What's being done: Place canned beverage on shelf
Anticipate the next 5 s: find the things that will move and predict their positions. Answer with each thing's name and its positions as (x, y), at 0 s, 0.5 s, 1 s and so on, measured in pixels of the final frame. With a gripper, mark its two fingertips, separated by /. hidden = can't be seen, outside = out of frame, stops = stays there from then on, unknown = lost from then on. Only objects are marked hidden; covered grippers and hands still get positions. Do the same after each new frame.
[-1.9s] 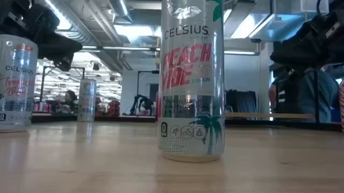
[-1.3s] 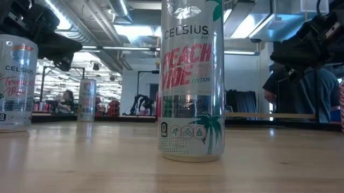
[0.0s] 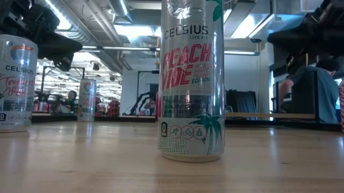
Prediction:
white Celsius Peach Vibe can: hidden hidden hidden hidden hidden hidden hidden hidden (234, 62) (250, 73) (266, 84)
robot's left gripper: (80, 47)/(80, 47) (90, 22)/(90, 22) (92, 12)/(92, 12) (103, 14)/(103, 14) stops
robot's right gripper: (267, 40)/(266, 42) (264, 48)/(264, 50) (261, 22)/(261, 23) (216, 19)/(218, 23) (192, 33)/(200, 48) (183, 49)/(189, 64) (182, 71)/(187, 78) (189, 55)/(192, 61) (237, 44)/(240, 47) (256, 59)/(259, 61) (264, 70)/(268, 72)

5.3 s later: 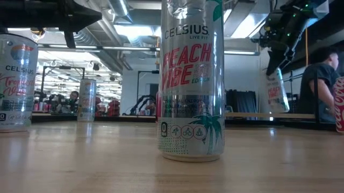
robot's left gripper: (103, 16)/(103, 16) (103, 16)/(103, 16) (103, 16)/(103, 16) (103, 16)/(103, 16) (103, 13)/(103, 13) (103, 14)/(103, 12) (111, 2)/outside outside outside outside outside
robot's right gripper: (267, 74)/(270, 75) (268, 74)/(272, 76) (269, 69)/(273, 71) (269, 72)/(273, 74) (270, 69)/(275, 72) (249, 17)/(252, 33) outside/(218, 14) outside outside/(179, 7) outside/(175, 17) outside/(173, 31)

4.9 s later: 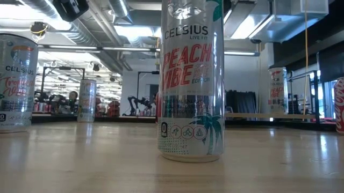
robot's right gripper: outside/(172, 29) outside/(175, 16) outside/(260, 18) (323, 40)/(325, 46) outside outside (335, 77)/(335, 77) outside (342, 46)/(343, 48) outside outside

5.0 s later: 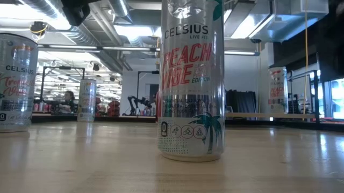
red Coca-Cola can: hidden hidden (320, 83) (292, 86) (303, 97) (321, 90) (332, 86) (341, 115) (343, 119) stops
robot's right gripper: outside outside (301, 60)/(303, 84) (252, 79)/(263, 87) (281, 89)/(289, 97) (308, 101)/(312, 102) (323, 59)/(320, 60) (327, 65)/(328, 67) outside outside outside

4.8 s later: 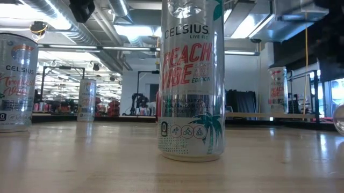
red Coca-Cola can: (343, 120) (343, 119) (333, 108) (289, 88) (272, 97) (274, 102) stops
robot's left gripper: outside outside outside outside outside outside outside outside (122, 26)/outside (141, 42)/(130, 12) (151, 46)/(144, 17)
robot's right gripper: outside outside outside (285, 81)/(284, 85) (265, 103)/(271, 108) (273, 110)/(276, 114) (295, 110)/(293, 117) (328, 62)/(313, 81) outside/(267, 41) (233, 14)/(222, 55) outside/(193, 41)

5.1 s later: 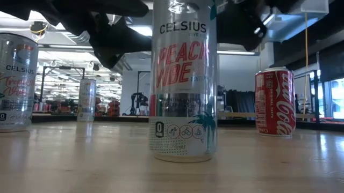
white Celsius Peach Vibe can: (184, 77) (183, 77) (203, 63) (235, 40) (267, 16) (274, 36) (281, 55) (288, 75) (286, 86) (286, 89) (286, 89)
robot's left gripper: (152, 46)/(144, 17) (152, 46)/(145, 17) (152, 46)/(146, 18) outside outside (137, 14)/outside (144, 21)/(148, 8) (146, 19)/(148, 7) (146, 19)/(148, 6) (147, 18)/(148, 5) (147, 16)/(149, 3)
robot's right gripper: outside/(187, 42) outside/(181, 21) outside/(175, 40) outside outside/(260, 1) (293, 24)/(295, 31) (287, 46)/(293, 49) (273, 60)/(281, 62) (270, 73)/(276, 75) (272, 74)/(278, 76) (274, 76)/(282, 77)

